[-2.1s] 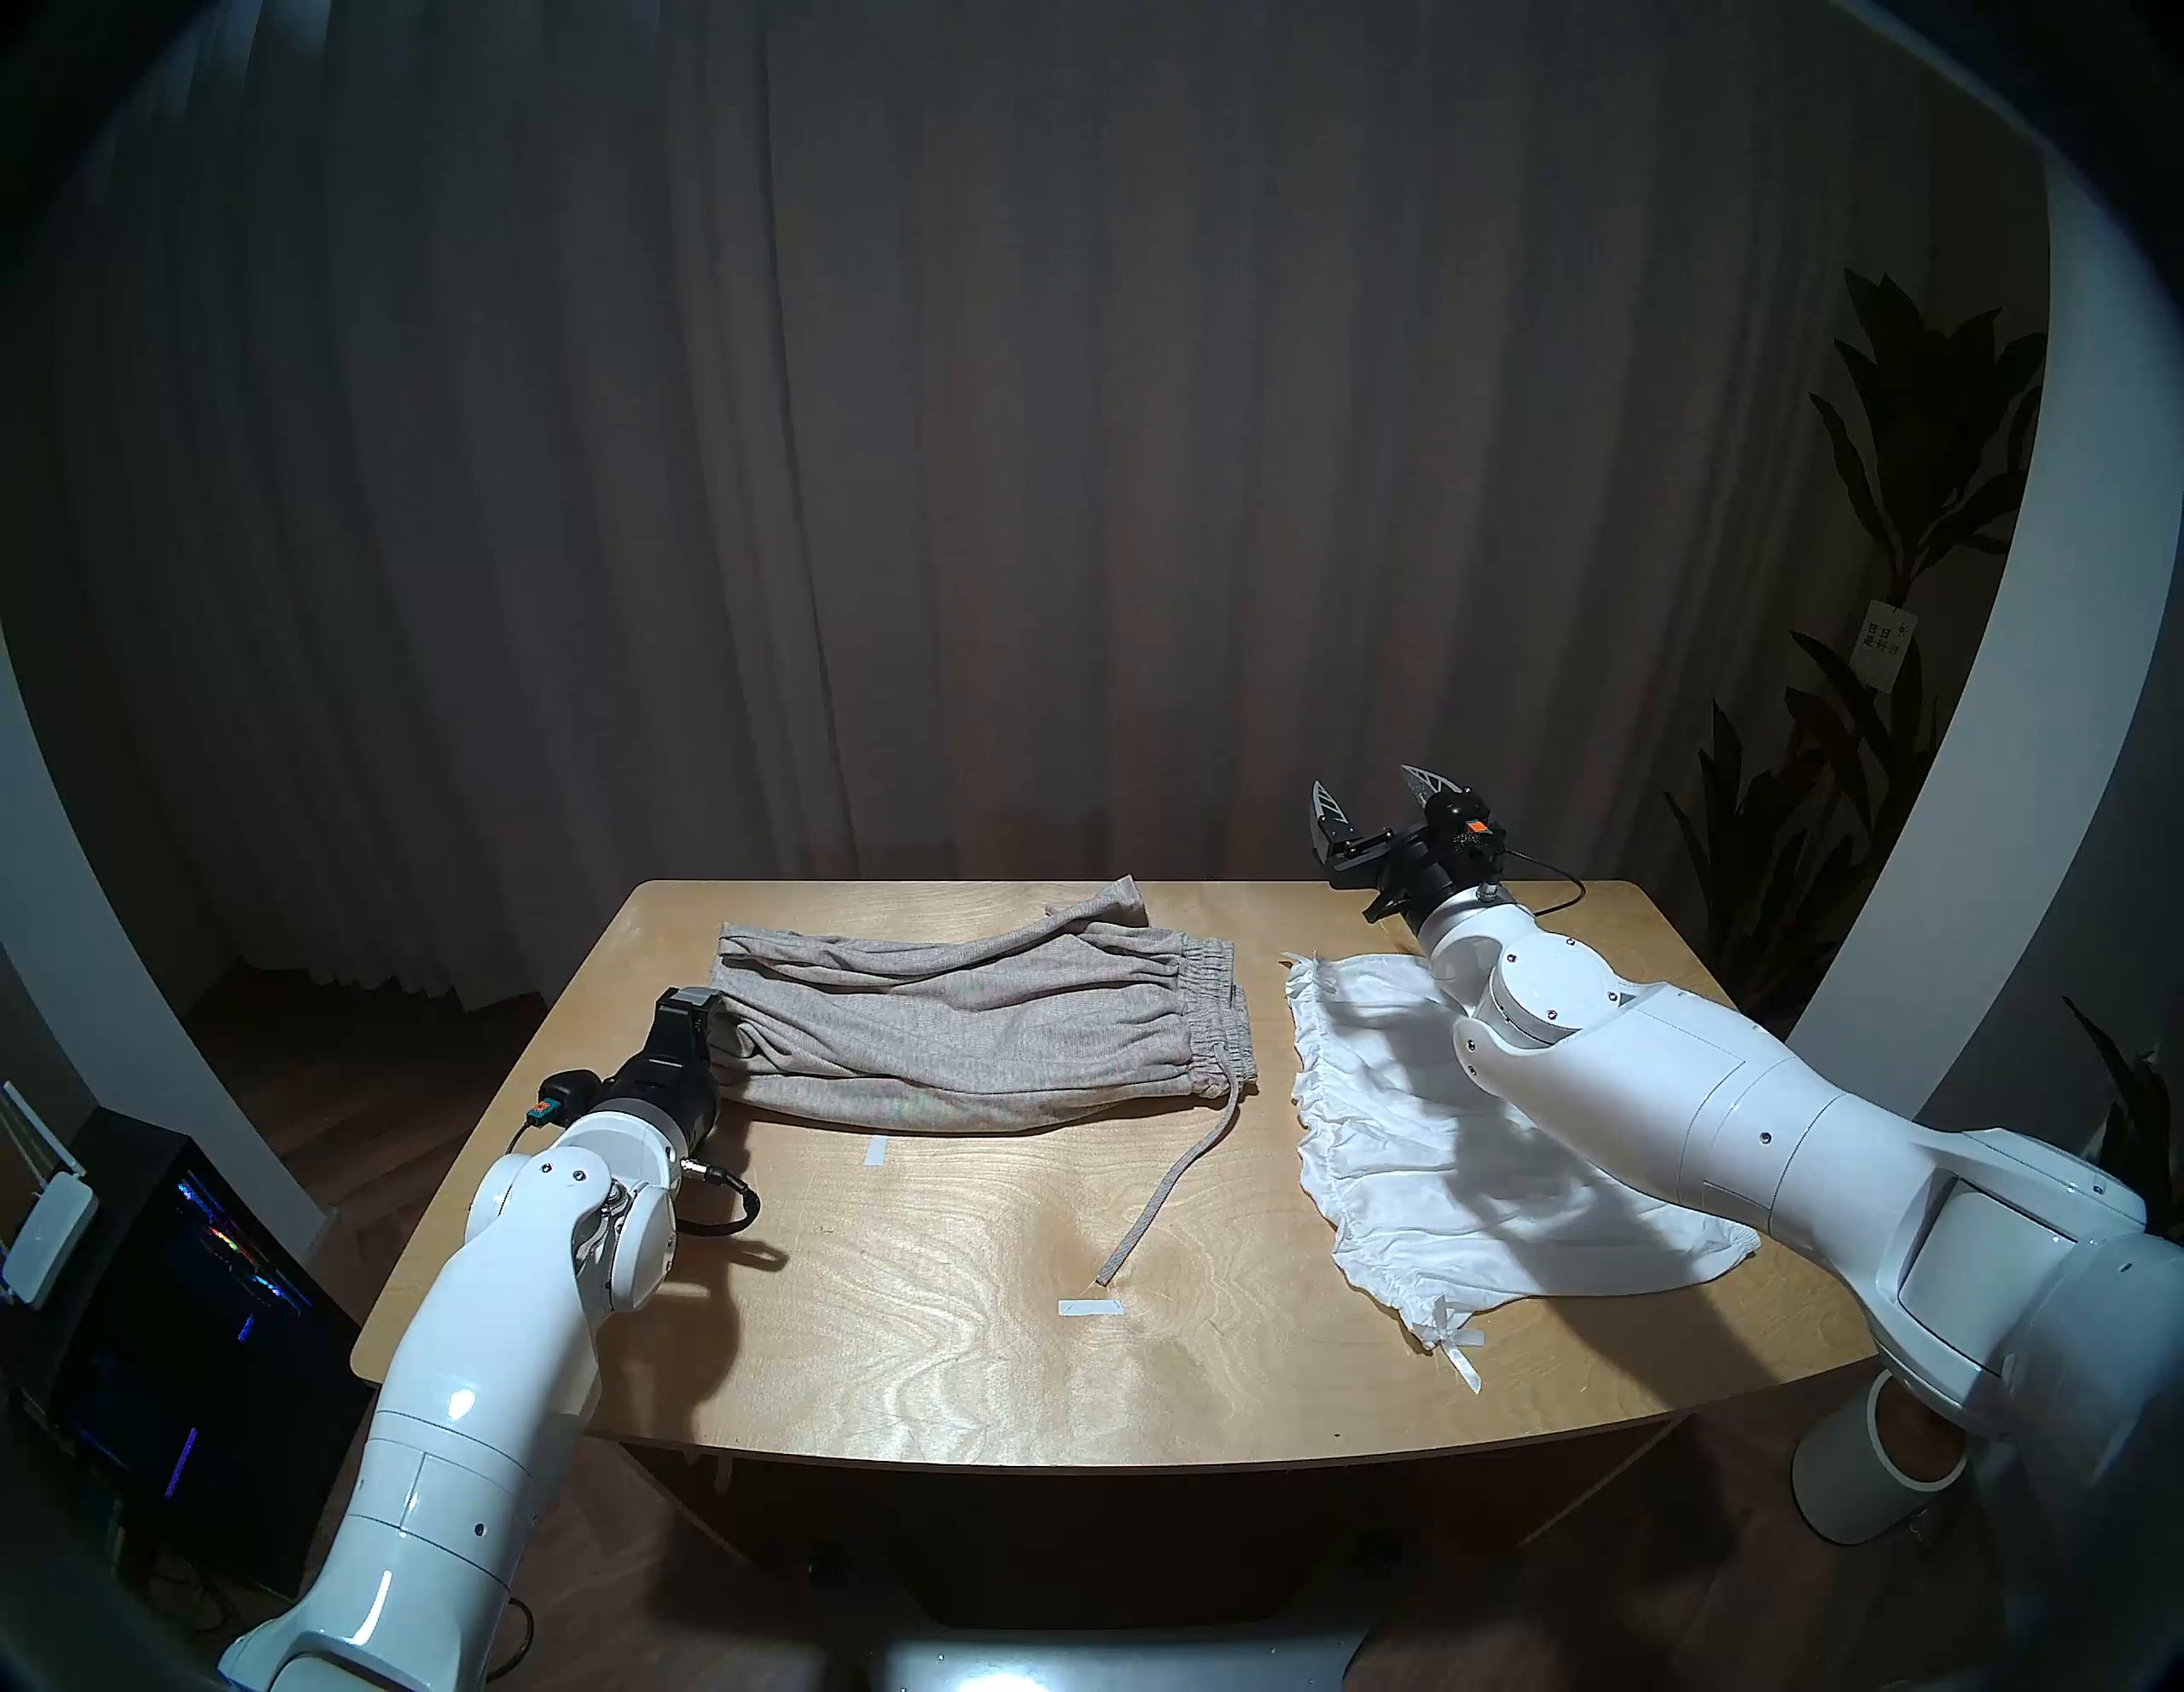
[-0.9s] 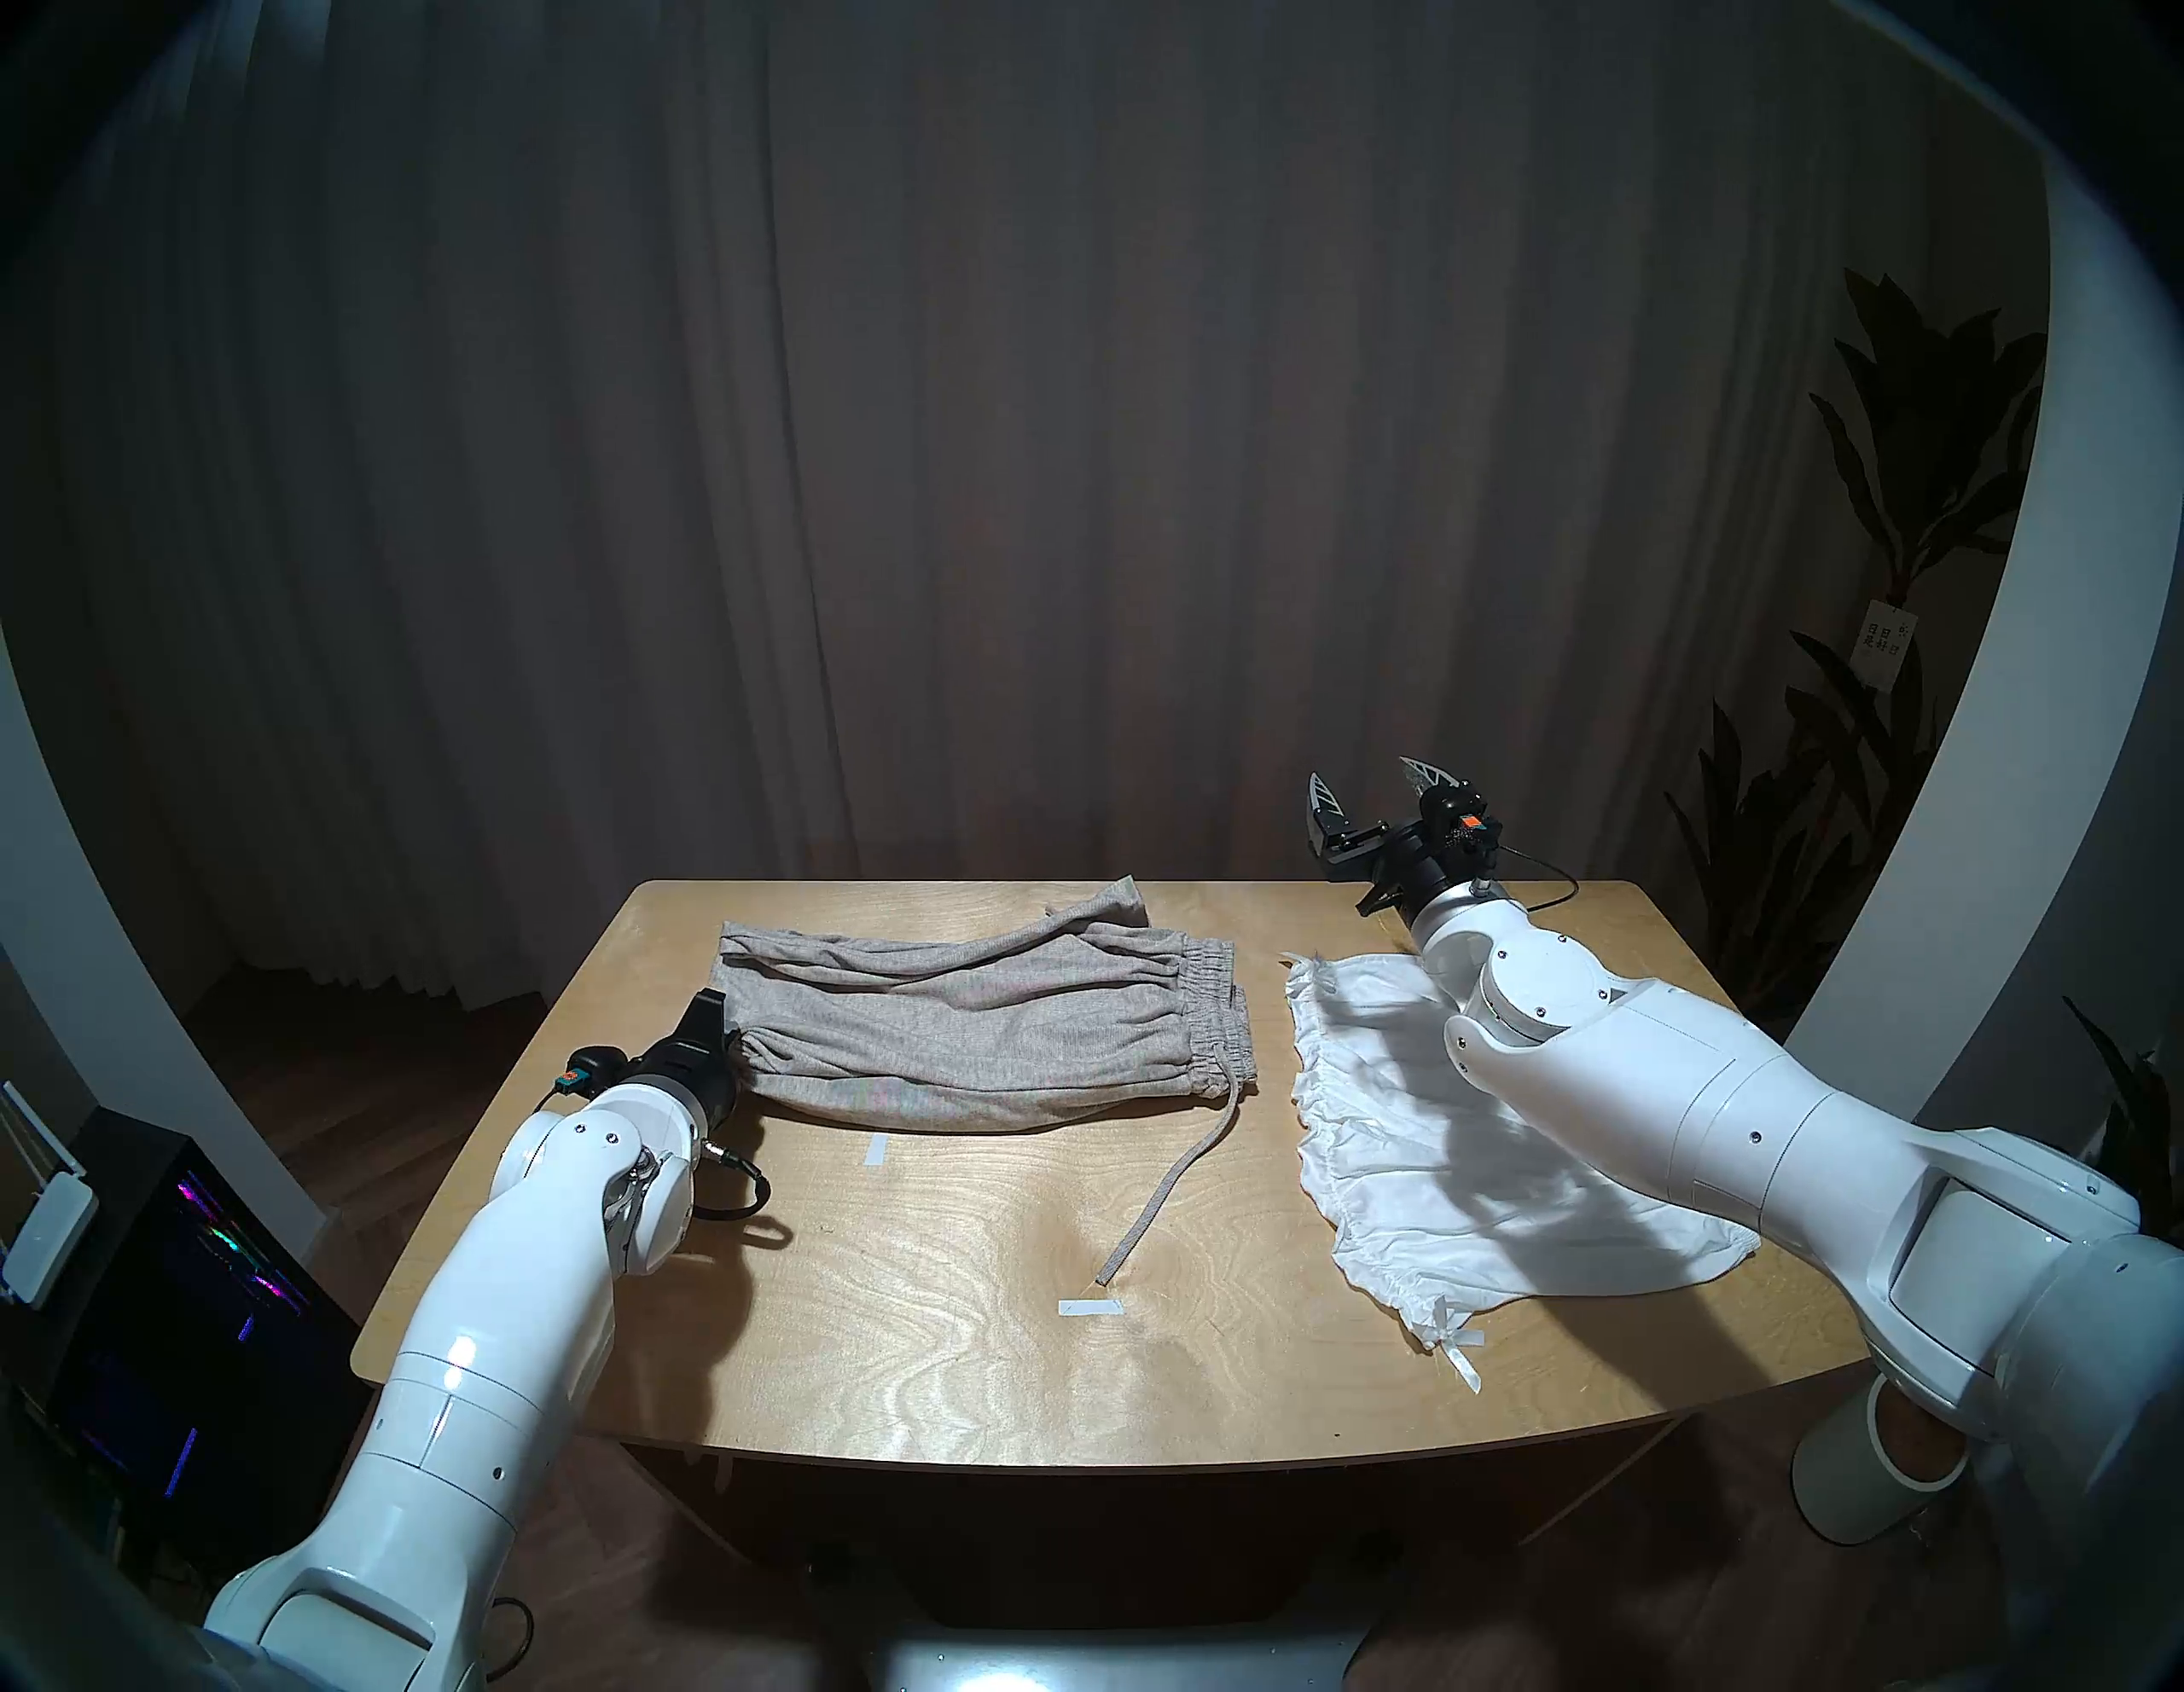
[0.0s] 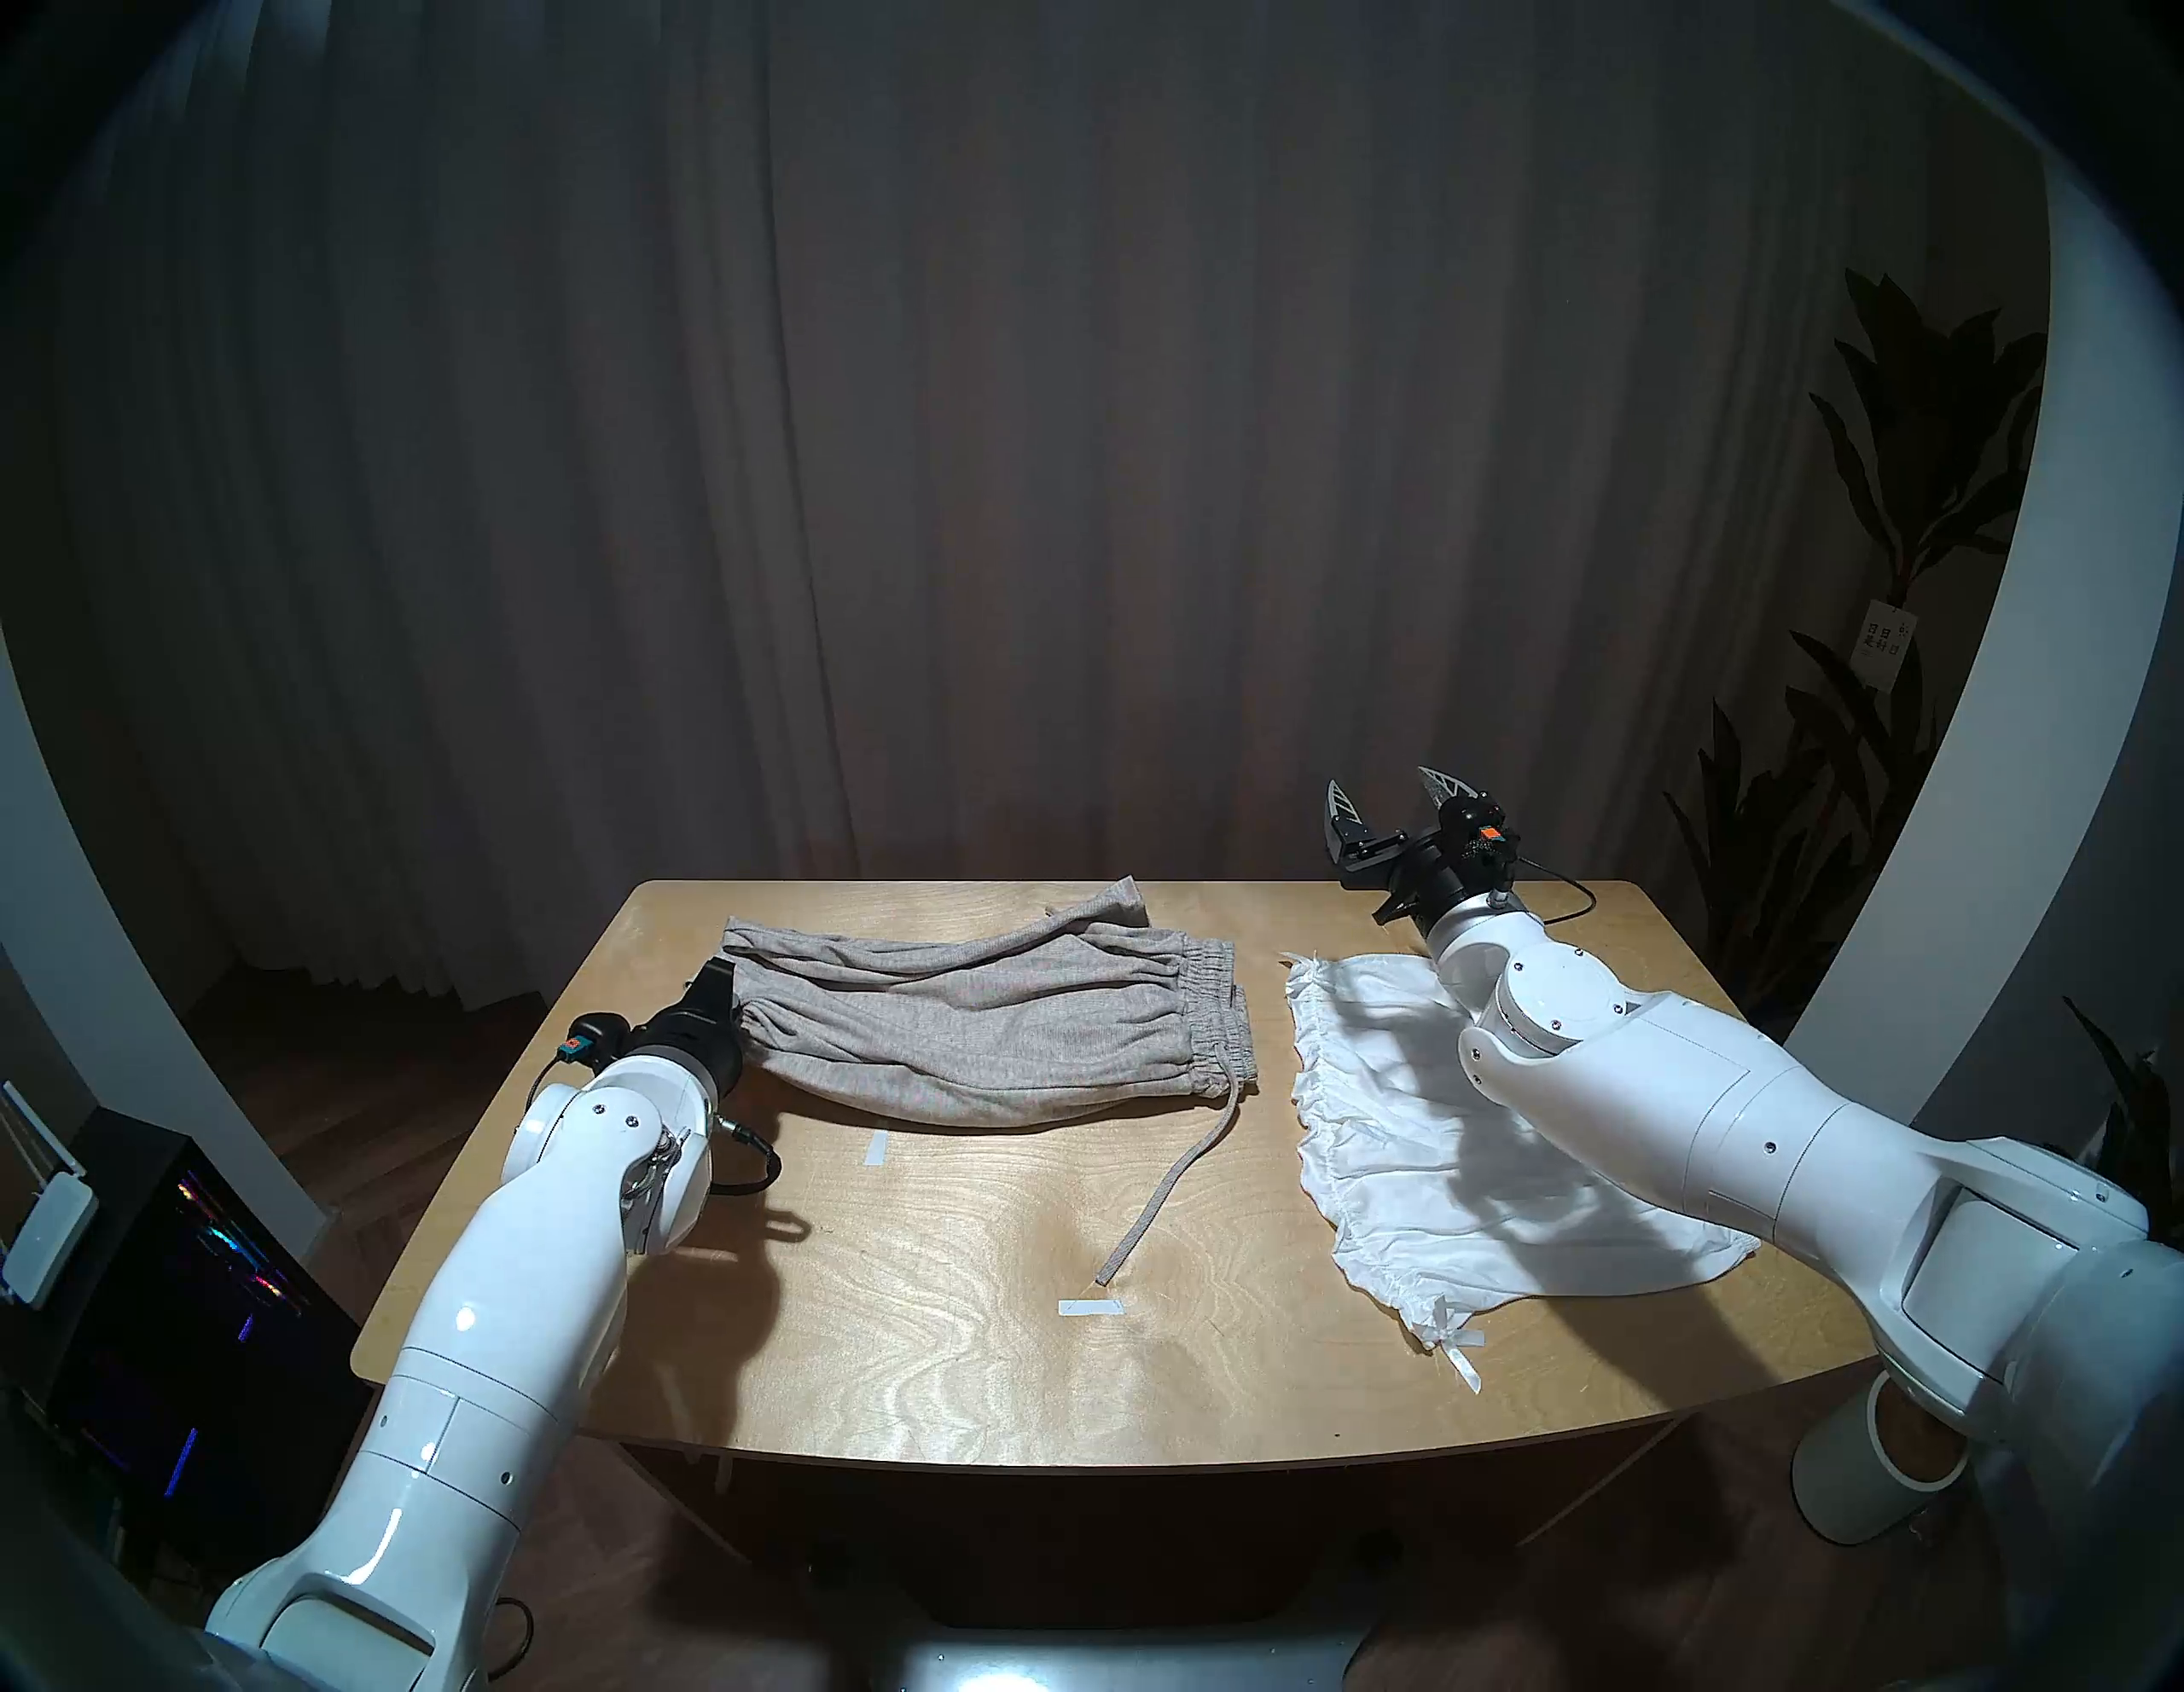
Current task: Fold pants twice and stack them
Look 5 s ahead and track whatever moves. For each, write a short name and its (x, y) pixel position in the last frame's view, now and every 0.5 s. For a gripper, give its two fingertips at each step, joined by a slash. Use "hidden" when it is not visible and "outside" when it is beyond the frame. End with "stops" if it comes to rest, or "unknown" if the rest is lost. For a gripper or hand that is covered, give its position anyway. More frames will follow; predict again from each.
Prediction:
gray drawstring pants: (996, 1023) (1003, 1017) (1017, 1010) (1043, 1003) (1069, 996) (1086, 994) (1102, 996) (1109, 1006) stops
robot's left gripper: (731, 1004)/(732, 1002) (759, 955)/(760, 953) (793, 908)/(794, 905) (873, 874)/(874, 872) (947, 863)/(948, 861) (1024, 848)/(1026, 846) (1117, 891)/(1120, 890) (1177, 949)/(1179, 948) (1228, 1012)/(1234, 1012) (1209, 998)/(1302, 996) (1255, 1029)/(1348, 1034)
robot's right gripper: (1415, 767)/(1333, 780) (1431, 775)/(1349, 785) (1447, 785)/(1364, 792) (1466, 794)/(1384, 800) (1493, 803)/(1410, 808) (1517, 806)/(1434, 810) (1531, 808)/(1448, 812) stops

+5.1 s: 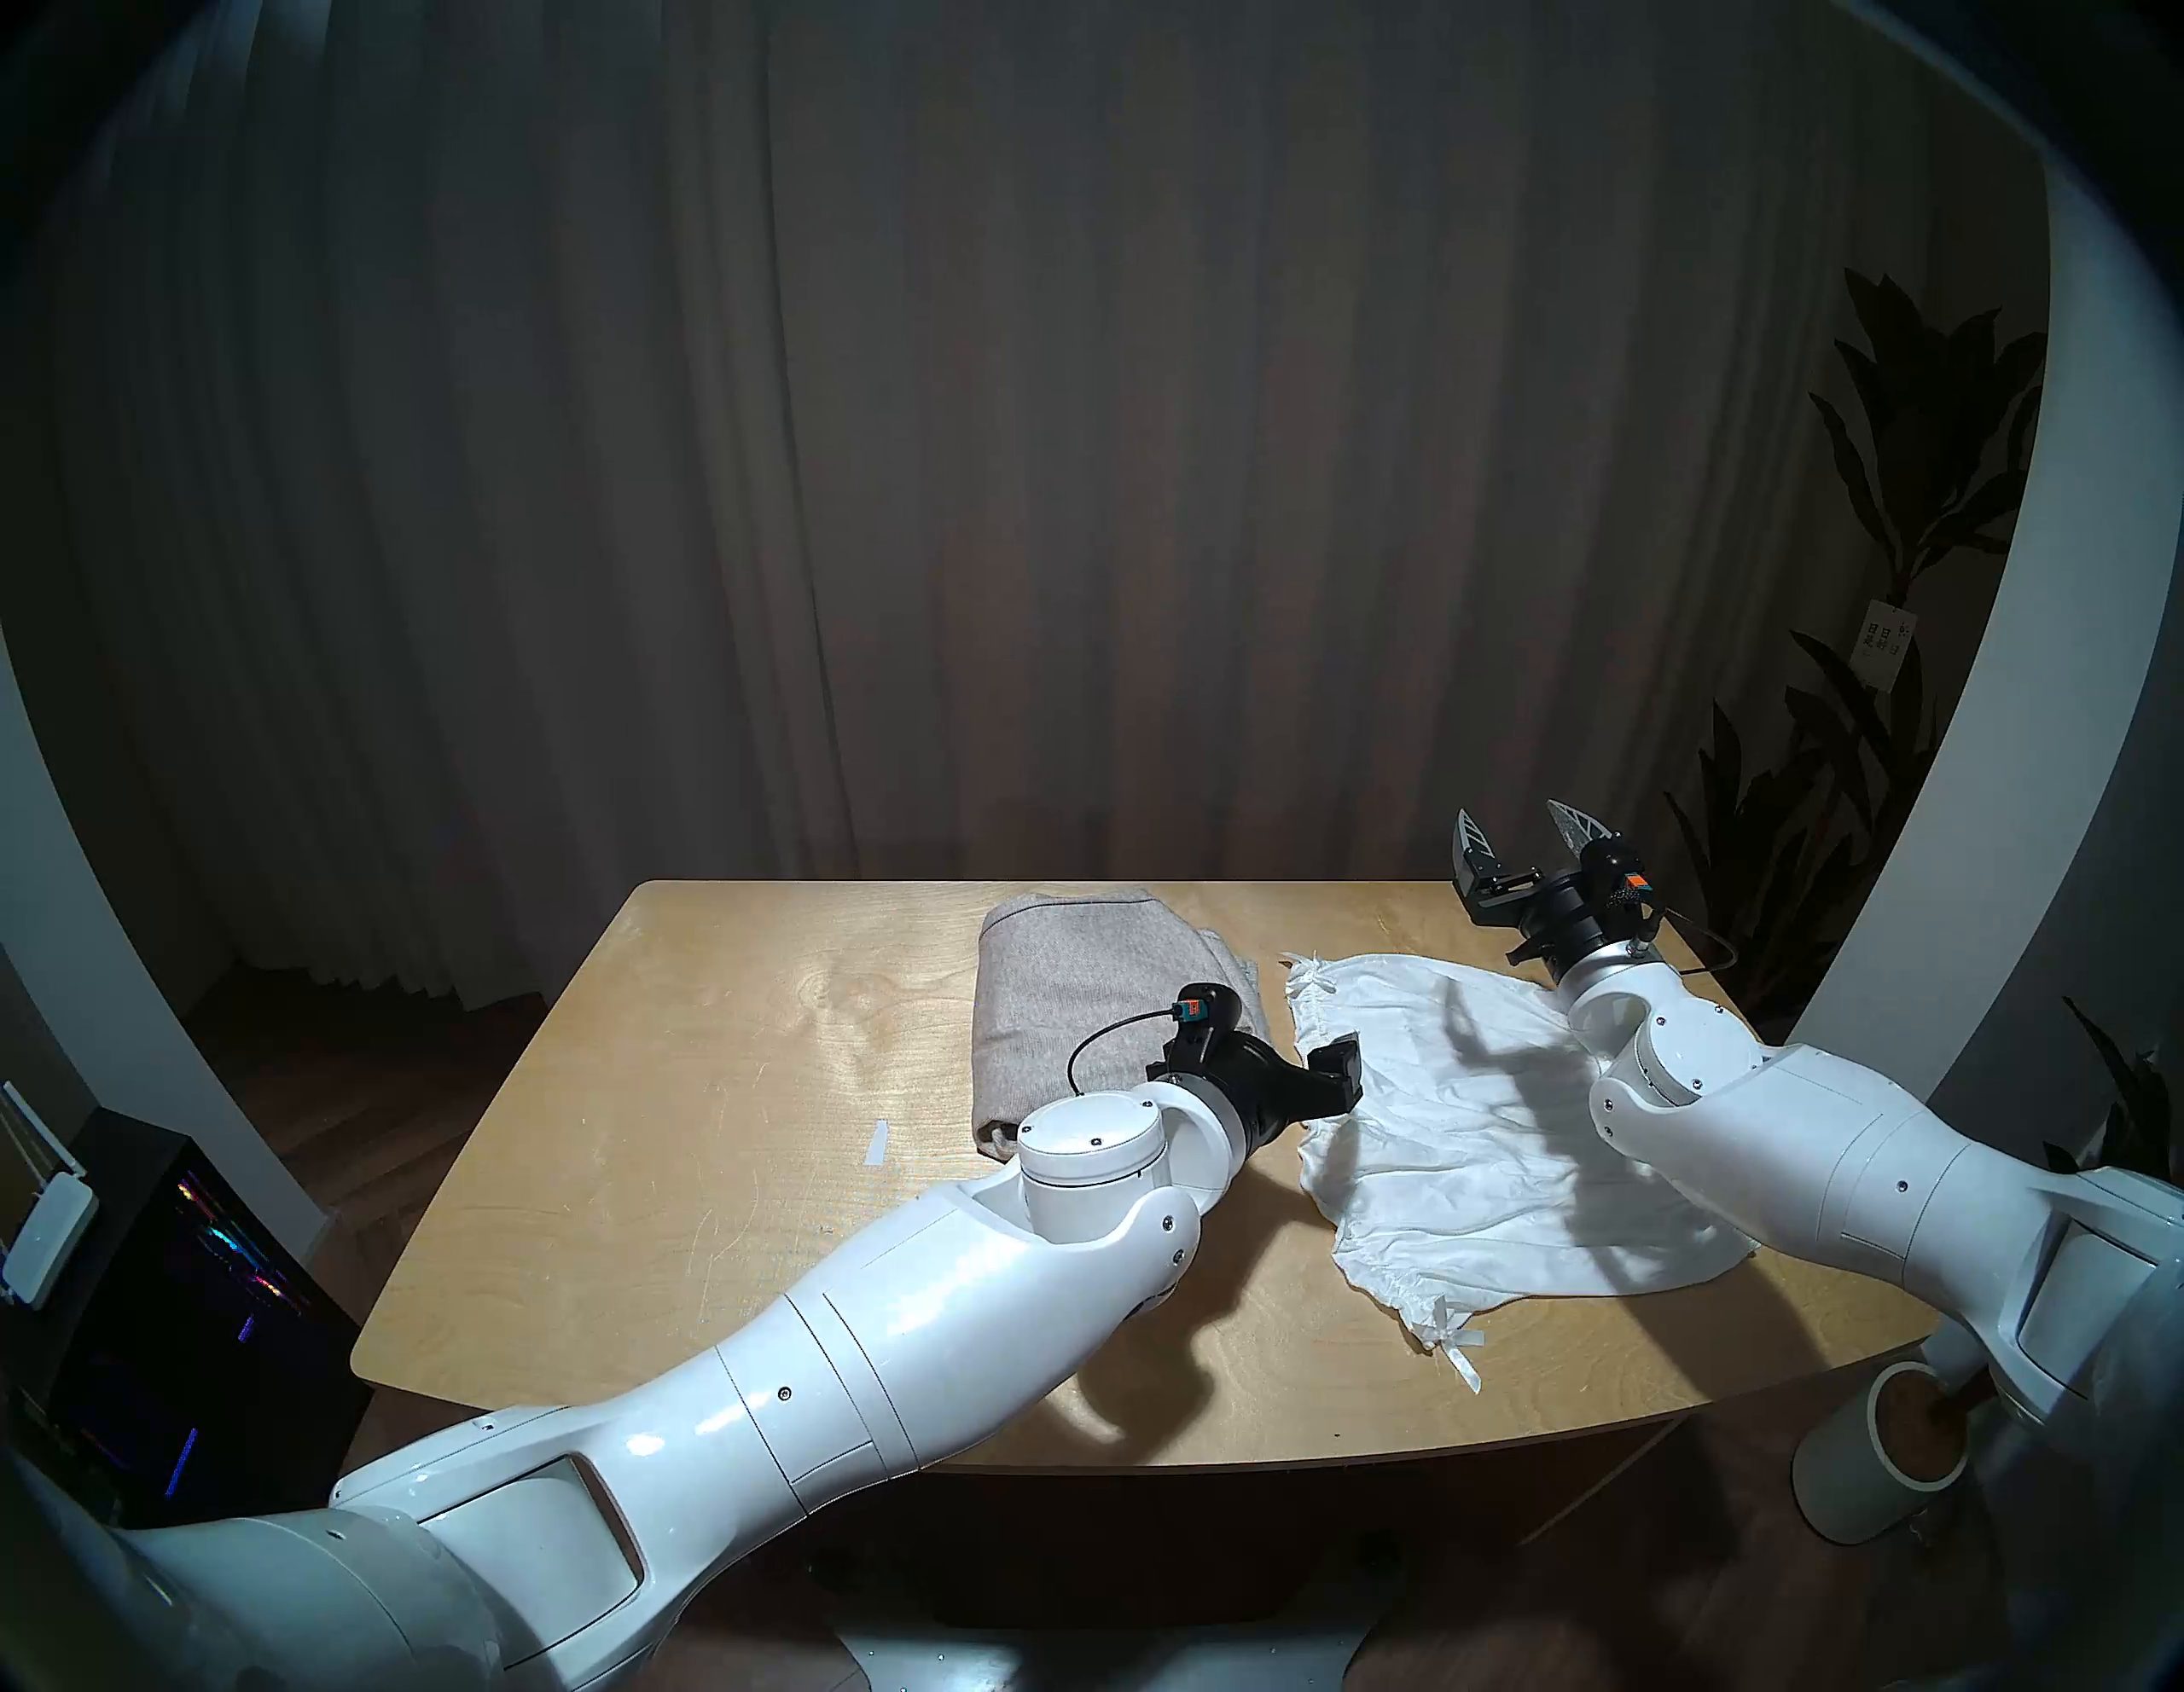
robot's left gripper: (1261, 1035)/(1353, 1042) (1273, 998)/(1365, 987) (1150, 927)/(1233, 896) (1082, 970)/(1160, 934) (1069, 1030)/(1143, 991) (1067, 1052)/(1139, 1008) (1075, 1088)/(1143, 1037) (1106, 1105)/(1170, 1049) (1115, 1103)/(1178, 1045) (1119, 1116)/(1180, 1056) (1128, 1120)/(1189, 1059)
robot's right gripper: (1546, 802)/(1463, 810) (1540, 805)/(1458, 815) (1508, 822)/(1427, 839) (1549, 856)/(1471, 872) (1584, 893)/(1509, 917) (1582, 935)/(1512, 974) (1655, 974)/(1585, 983) (1689, 1090)/(1620, 1078) (1689, 1067)/(1627, 1042) (1766, 1059)/(1710, 1006) (1825, 1092)/(1780, 1019)

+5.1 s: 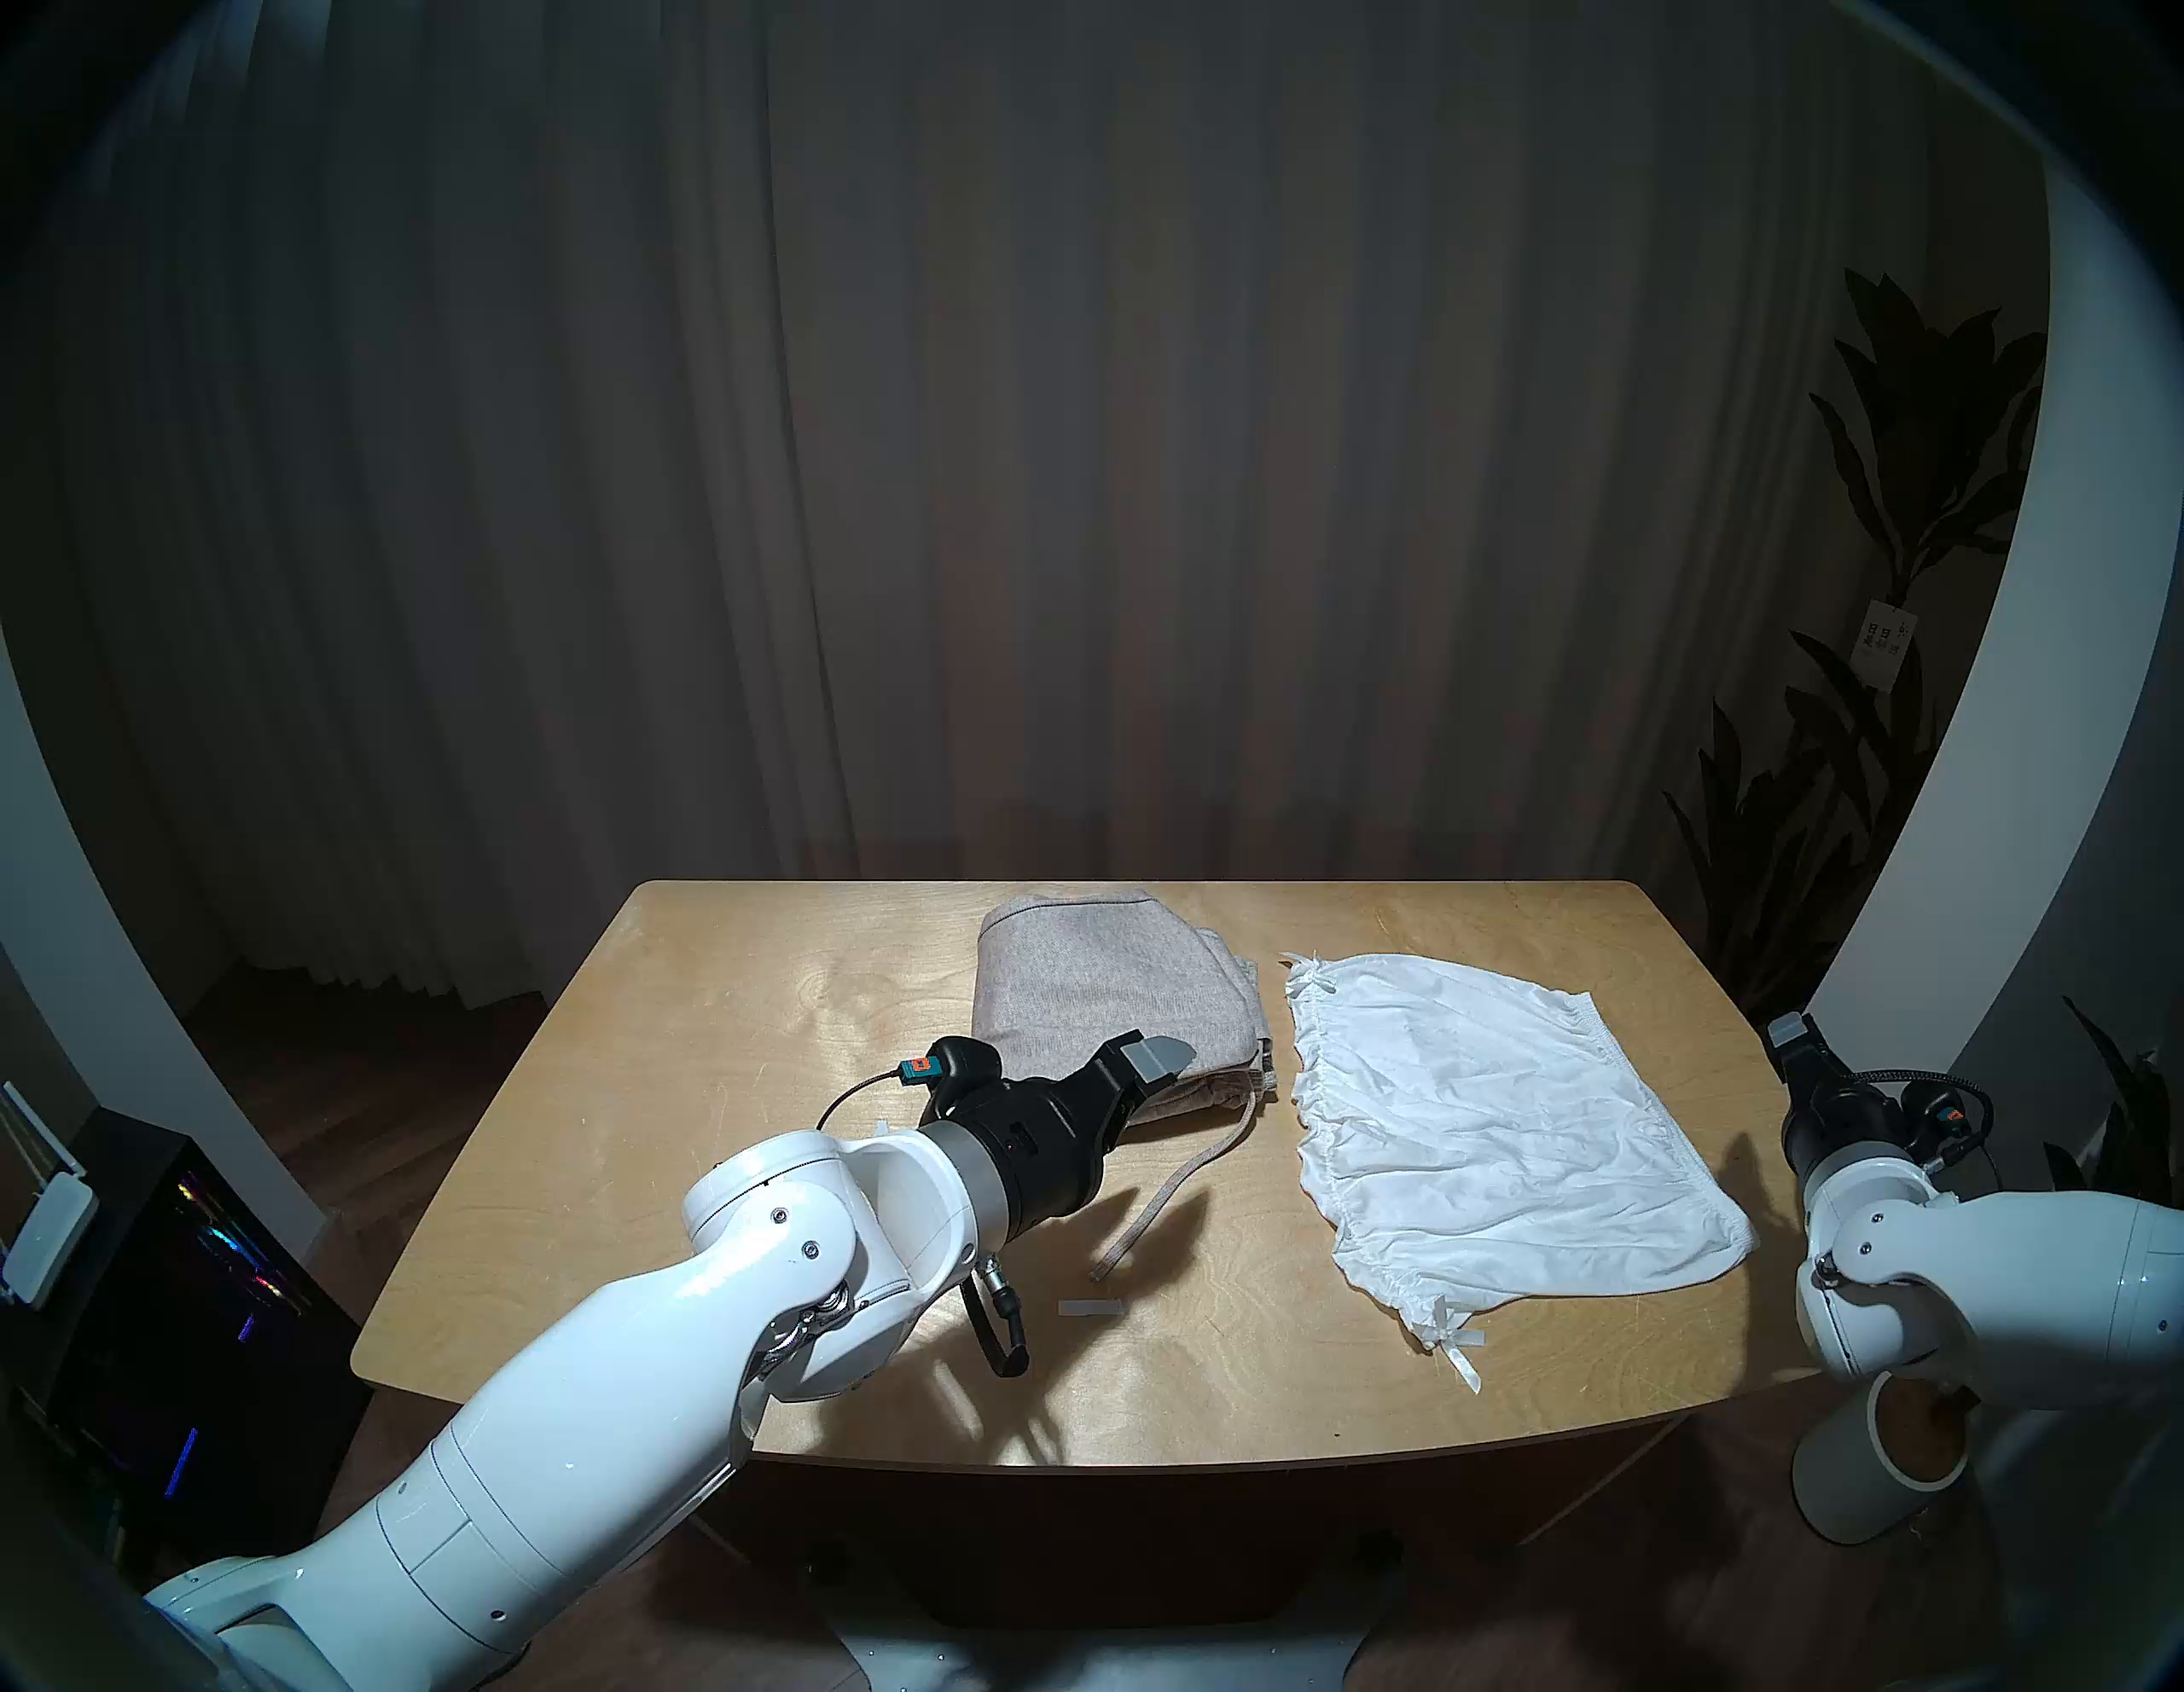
robot's left gripper: (1131, 1122)/(1192, 1060) (1144, 1125)/(1204, 1062) (1154, 1120)/(1213, 1056) (1154, 1123)/(1213, 1057) (1148, 1126)/(1205, 1059) (1189, 1189)/(1249, 1121) (1231, 1208)/(1294, 1140) (1271, 1245)/(1339, 1179) (1302, 1259)/(1374, 1195) (1326, 1280)/(1401, 1218) (1347, 1295)/(1425, 1235)
robot's right gripper: (1829, 1095)/(1788, 1019) (1804, 1095)/(1780, 1005) (1726, 1070)/(1722, 971) (1662, 1035)/(1661, 936) (1633, 1004)/(1636, 909) (1631, 1019)/(1636, 928) (1631, 1048)/(1638, 958) (1630, 1087)/(1639, 998) (1656, 1105)/(1669, 1018) (1683, 1127)/(1698, 1041) (1704, 1158)/(1721, 1072)

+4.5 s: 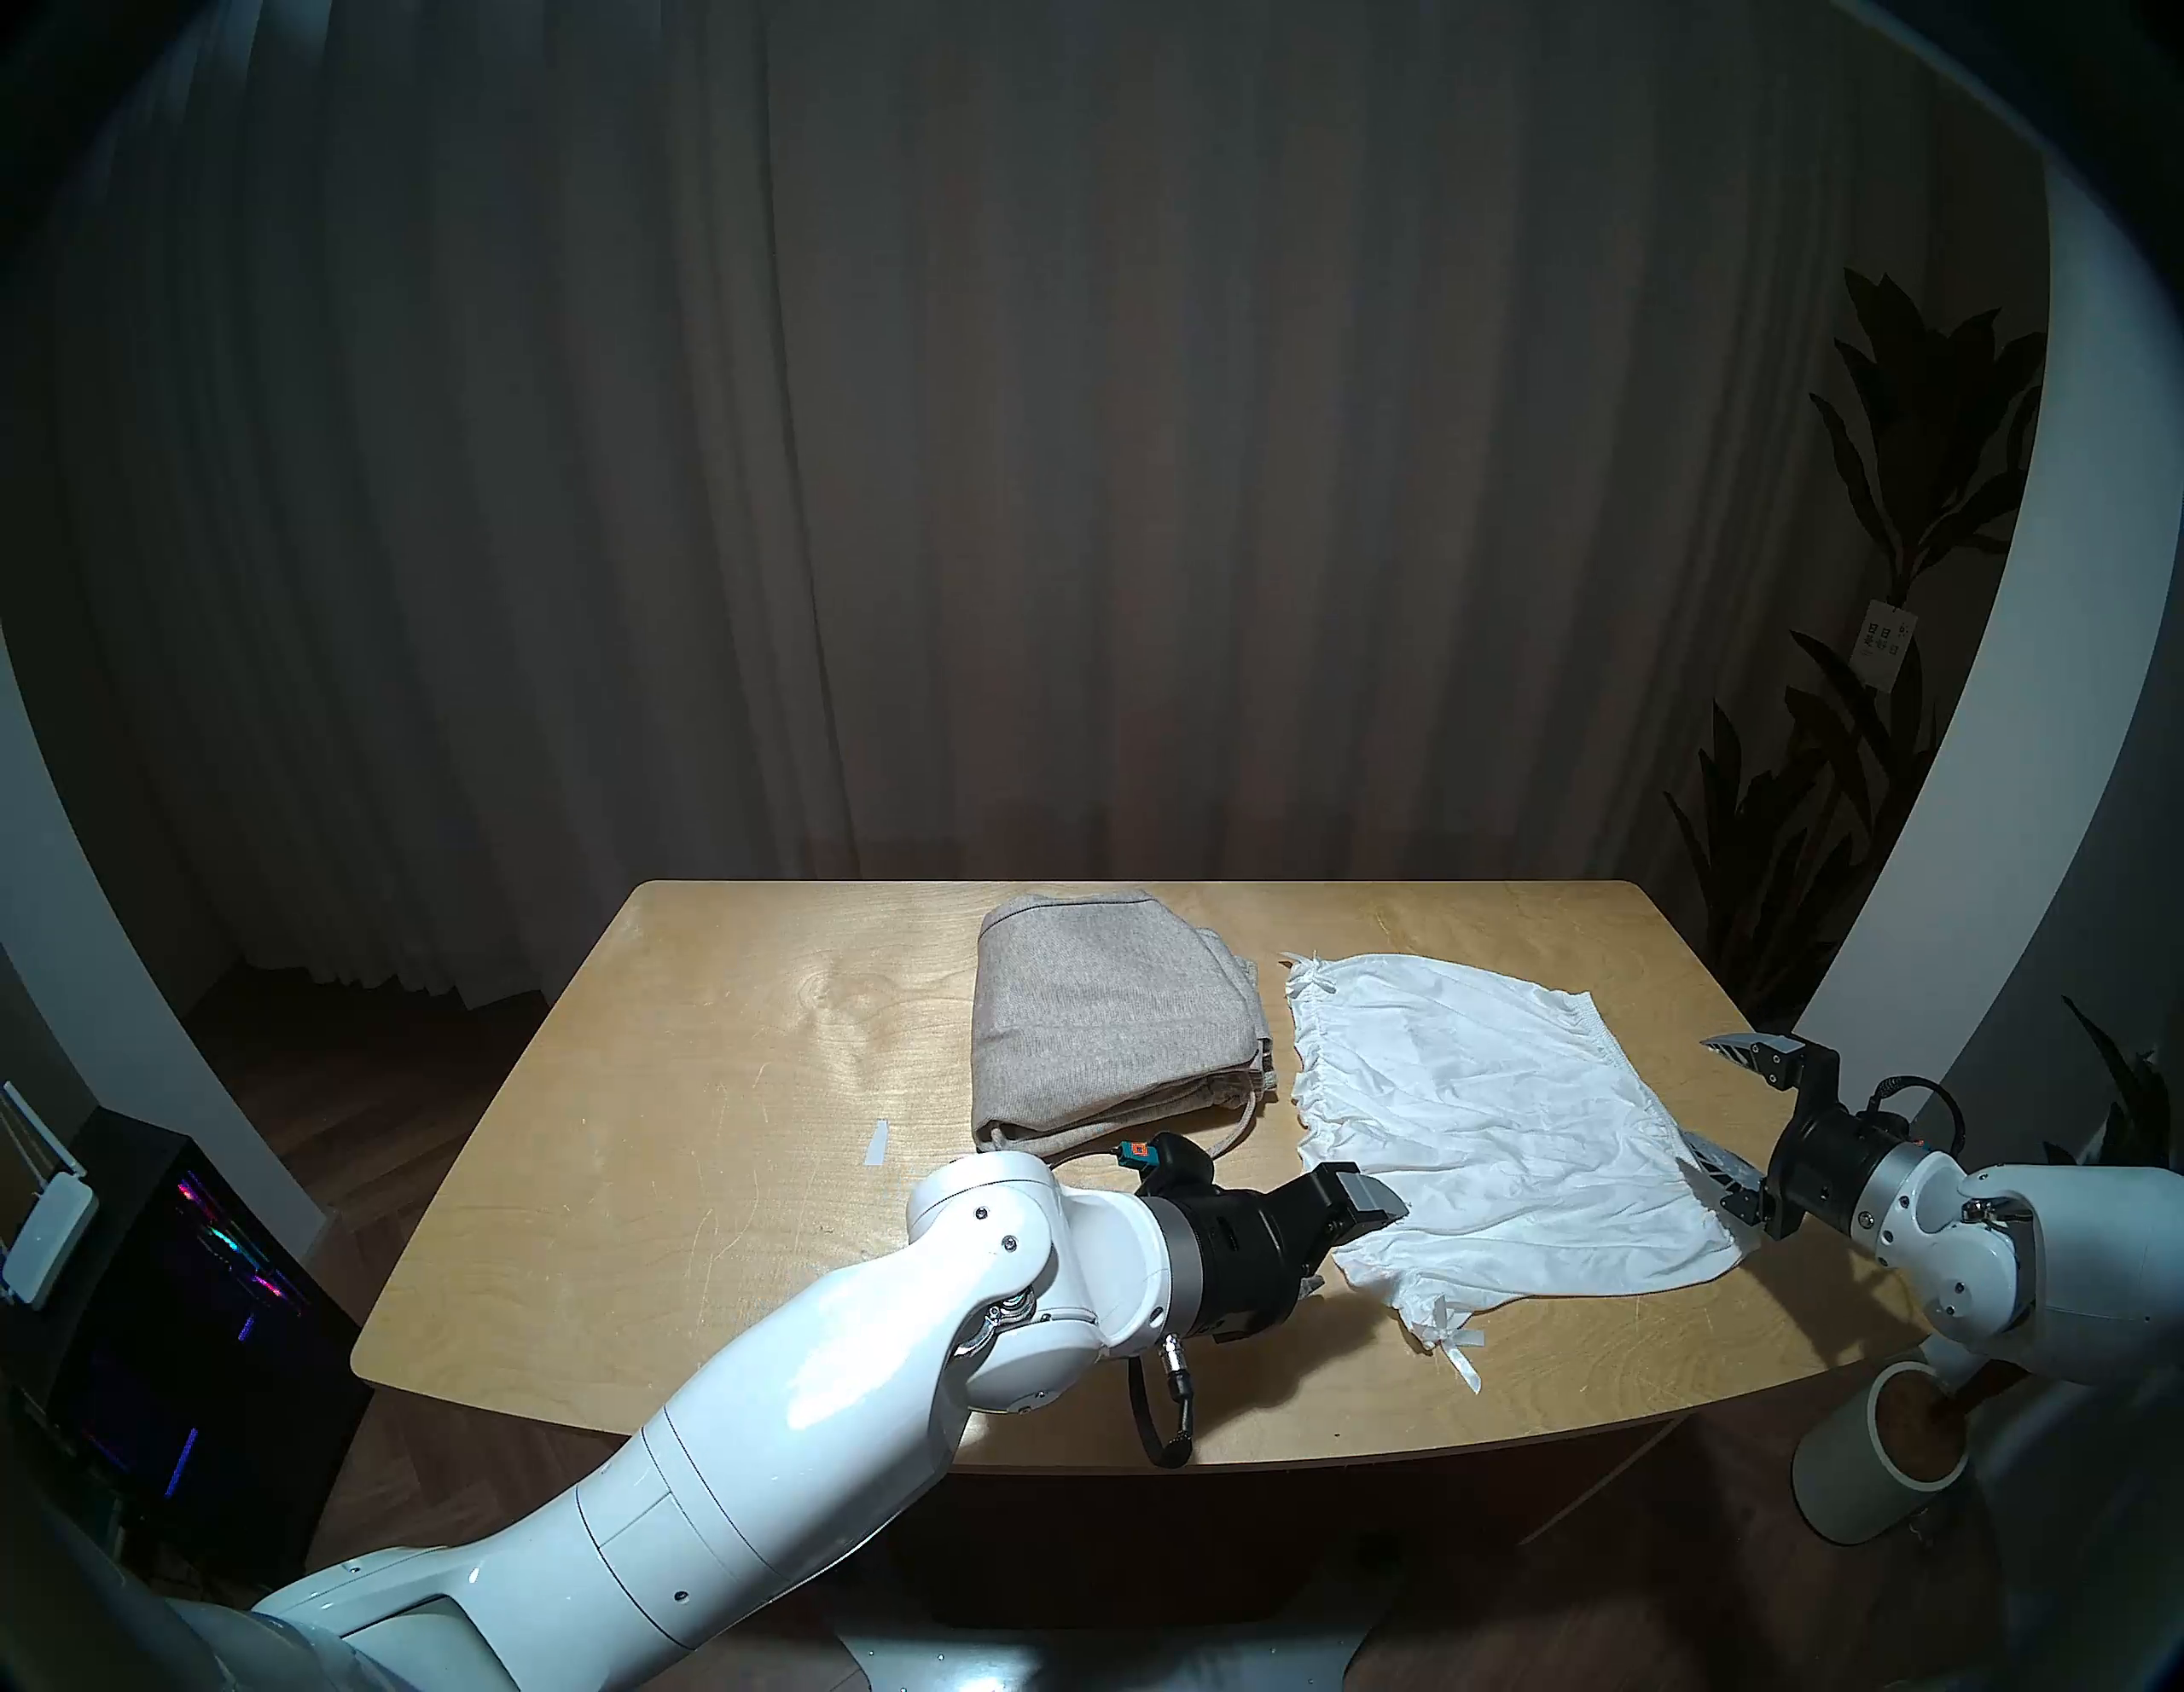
robot's left gripper: (1326, 1280)/(1401, 1218) (1347, 1295)/(1425, 1235) (1361, 1308)/(1442, 1250) (1355, 1309)/(1435, 1253) (1346, 1301)/(1427, 1246) (1349, 1288)/(1431, 1235) (1354, 1272)/(1434, 1220) (1361, 1260)/(1442, 1209) (1362, 1244)/(1442, 1195) (1357, 1227)/(1436, 1180) (1352, 1216)/(1432, 1170)
robot's right gripper: (1683, 1127)/(1698, 1041) (1704, 1158)/(1721, 1072) (1723, 1183)/(1744, 1096) (1746, 1201)/(1772, 1114) (1767, 1223)/(1798, 1135) (1781, 1248)/(1817, 1158) (1793, 1261)/(1836, 1170) (1821, 1242)/(1871, 1152) (1824, 1246)/(1871, 1154) (1807, 1249)/(1849, 1154) (1781, 1270)/(1817, 1173)

